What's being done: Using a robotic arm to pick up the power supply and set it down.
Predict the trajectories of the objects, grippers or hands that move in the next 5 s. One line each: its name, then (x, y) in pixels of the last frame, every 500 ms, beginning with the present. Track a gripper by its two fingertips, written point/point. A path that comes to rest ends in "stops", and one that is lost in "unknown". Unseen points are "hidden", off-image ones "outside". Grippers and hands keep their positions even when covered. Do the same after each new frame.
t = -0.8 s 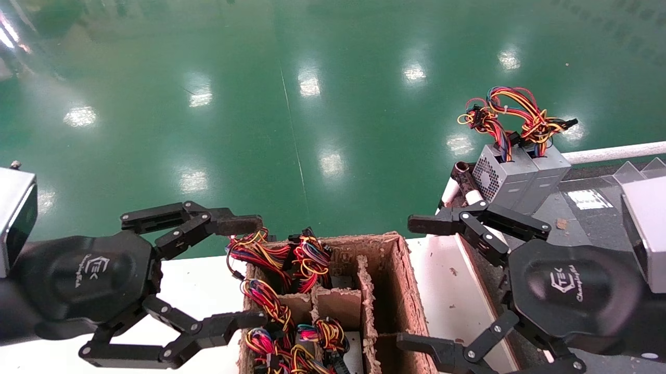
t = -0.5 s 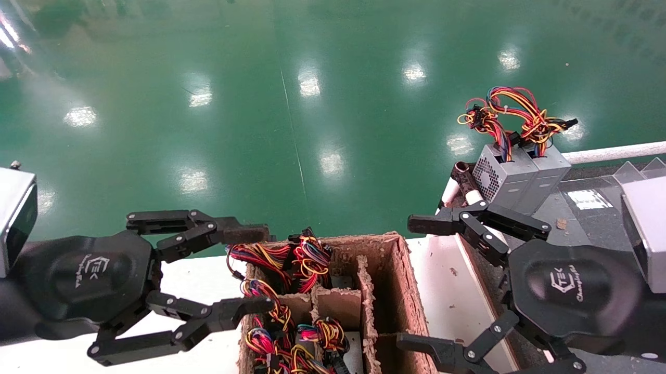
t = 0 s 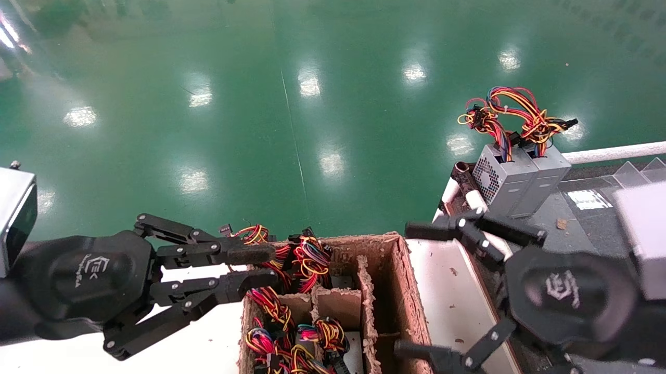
gray power supply with colorful cables: hidden hidden hidden hidden hidden hidden hidden (430, 299) (552, 209) (607, 182) (593, 177)
robot's left gripper: (274, 284)/(274, 251) (276, 271)/(276, 263) (276, 275)/(275, 259) (271, 295)/(271, 242) (259, 321)/(261, 224) (252, 332)/(255, 218) stops
robot's right gripper: (400, 350)/(405, 258) outside/(386, 351) outside outside outside outside outside (454, 219)/(455, 212) (585, 133)/(588, 129) (640, 141)/(644, 138) (608, 124)/(611, 121)

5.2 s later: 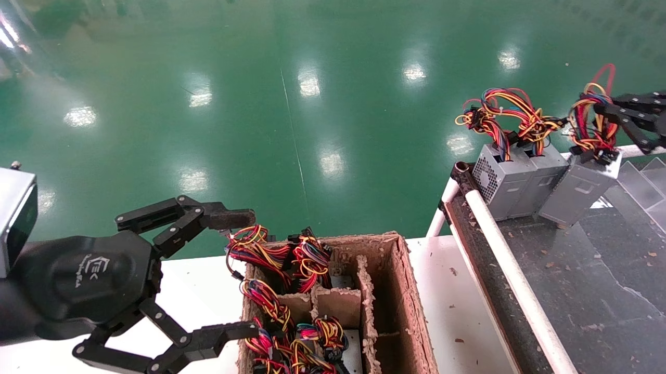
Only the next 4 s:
gray power supply with colorful cables: (582, 169) (570, 161) (571, 164) stops
robot's right gripper: (593, 115)/(596, 112) (562, 111)/(565, 108) (560, 124)/(565, 118) (573, 109)/(592, 92) (565, 92)/(601, 60) (521, 112)/(556, 72) (472, 157)/(498, 110) (424, 250)/(438, 183) (399, 359)/(403, 258)

